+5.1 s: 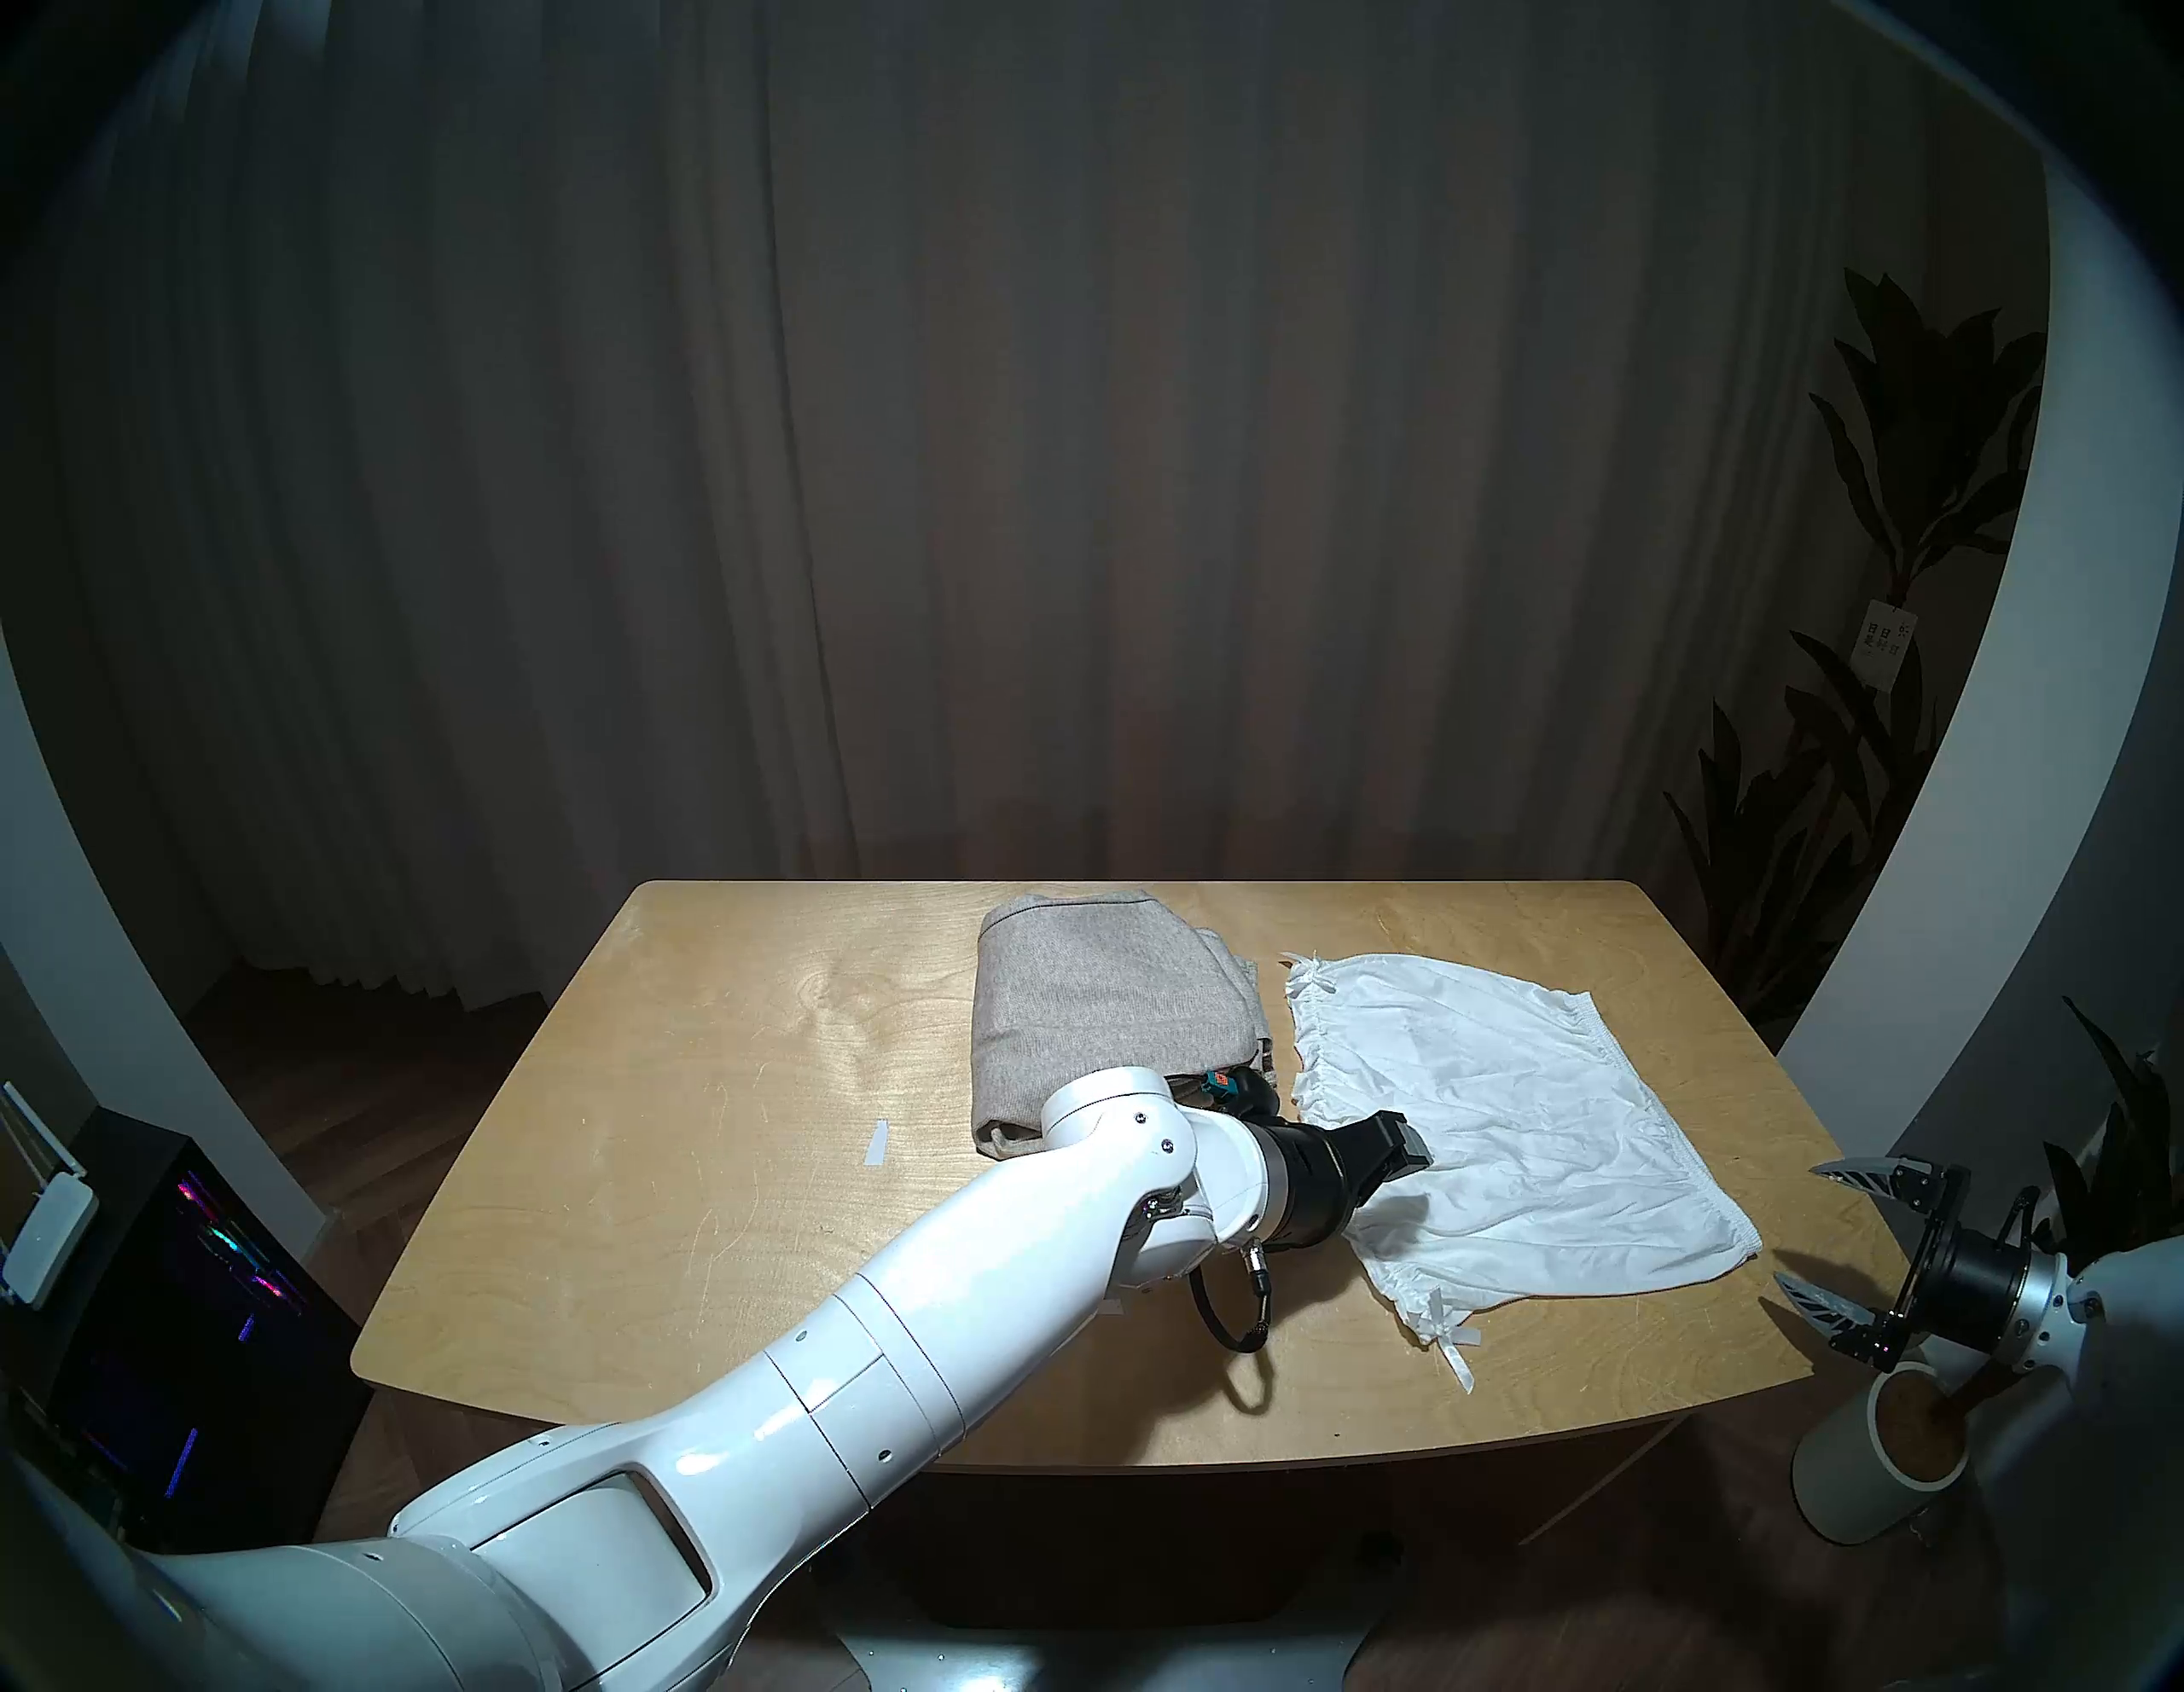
robot's left gripper: (1351, 1214)/(1430, 1169) (1348, 1207)/(1426, 1165) (1348, 1205)/(1427, 1166) (1347, 1202)/(1427, 1165) (1345, 1197)/(1423, 1163) (1345, 1201)/(1425, 1169) (1343, 1210)/(1420, 1177) (1349, 1235)/(1427, 1201) stops
robot's right gripper: (1778, 1272)/(1813, 1174) (1784, 1270)/(1814, 1174) (1786, 1273)/(1815, 1178) (1782, 1271)/(1812, 1181) (1778, 1267)/(1809, 1184) (1771, 1259)/(1805, 1182) (1781, 1227)/(1819, 1158) (1797, 1199)/(1837, 1136) (1794, 1230)/(1833, 1168) (1790, 1268)/(1828, 1199) (1774, 1264)/(1806, 1190)

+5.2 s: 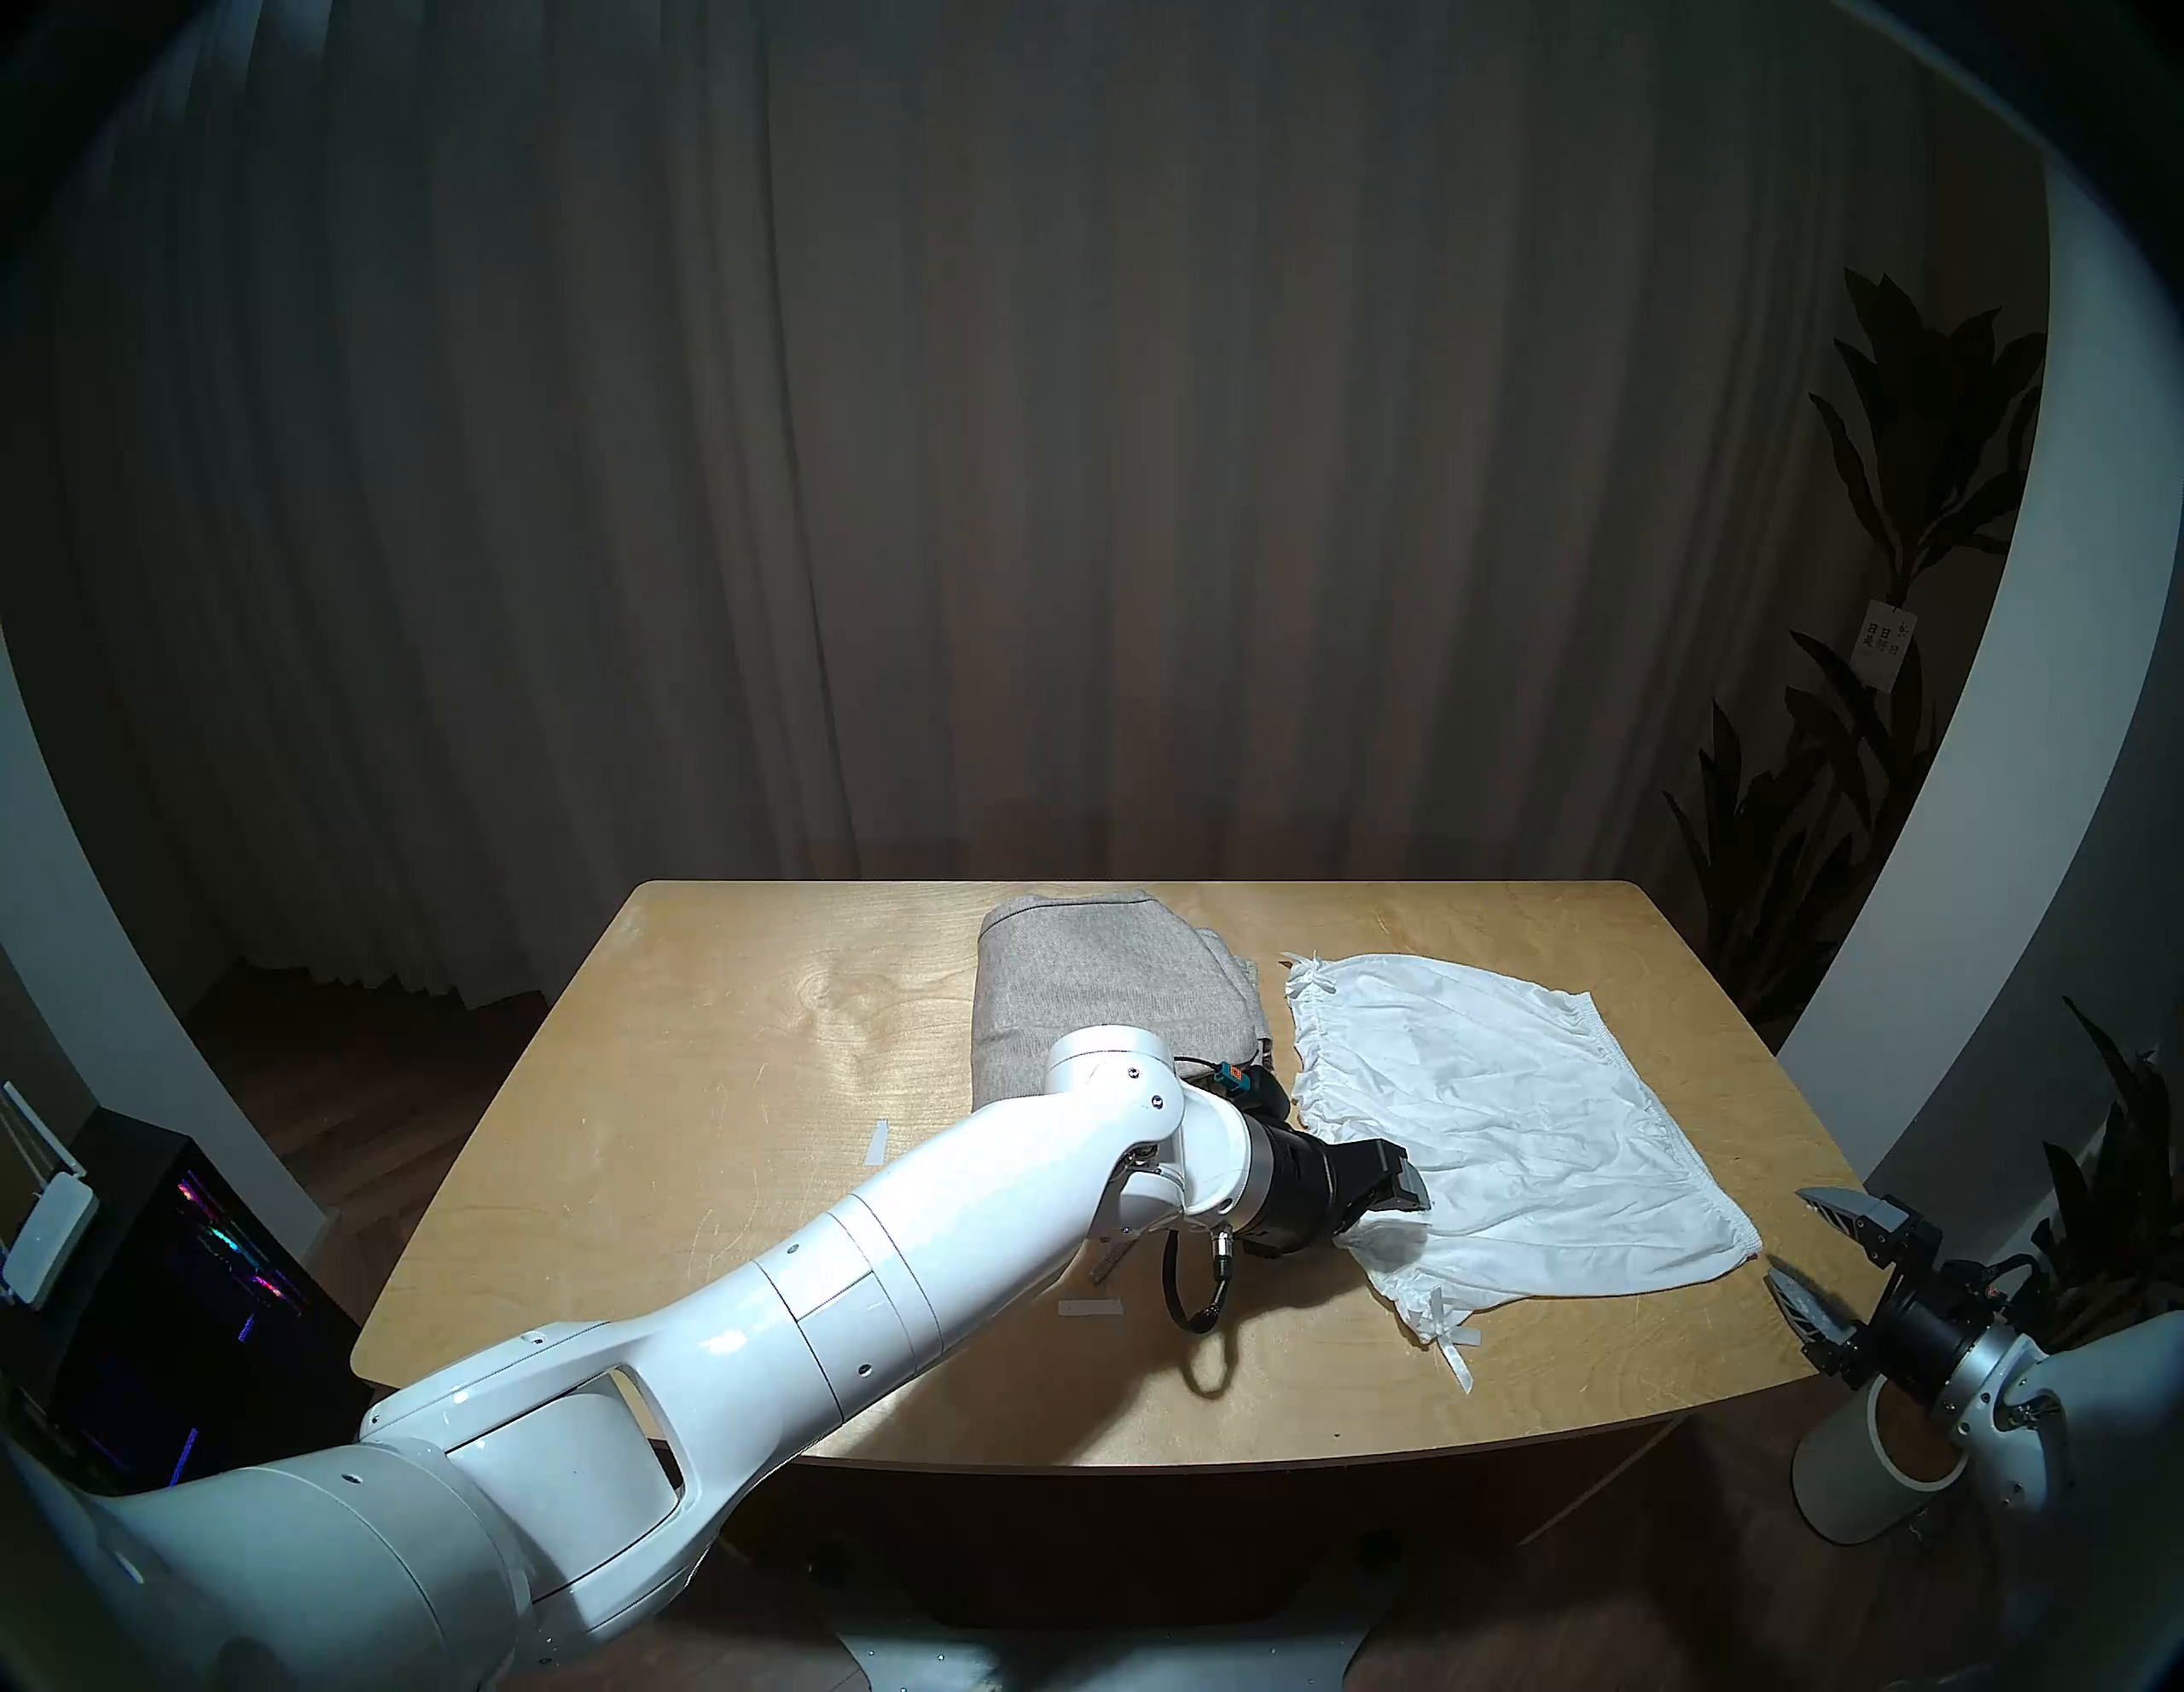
white shorts: (1491, 1146) (1491, 1146) (1491, 1146) (1490, 1145) (1489, 1144) (1488, 1143) (1486, 1141) (1483, 1137) (1478, 1127) (1475, 1116) (1475, 1098)
robot's left gripper: (1347, 1242)/(1427, 1215) (1348, 1241)/(1425, 1214) (1348, 1240)/(1424, 1213) (1346, 1242)/(1421, 1213) (1340, 1252)/(1379, 1238) (1359, 1250)/(1362, 1249) (1361, 1259)/(1363, 1258) (1354, 1262)/(1357, 1261) (1335, 1216)/(1338, 1214) (1323, 1162)/(1325, 1160) (1309, 1109)/(1311, 1108)
robot's right gripper: (1770, 1270)/(1798, 1195) (1754, 1255)/(1775, 1178) (1737, 1243)/(1749, 1164) (1717, 1259)/(1721, 1178) (1698, 1233)/(1698, 1215) (1696, 1224)/(1696, 1221) (1697, 1194)/(1697, 1192) (1696, 1170)/(1697, 1167) (1694, 1124)/(1694, 1121) (1705, 1086)/(1705, 1083) (1730, 1034)/(1731, 1031)

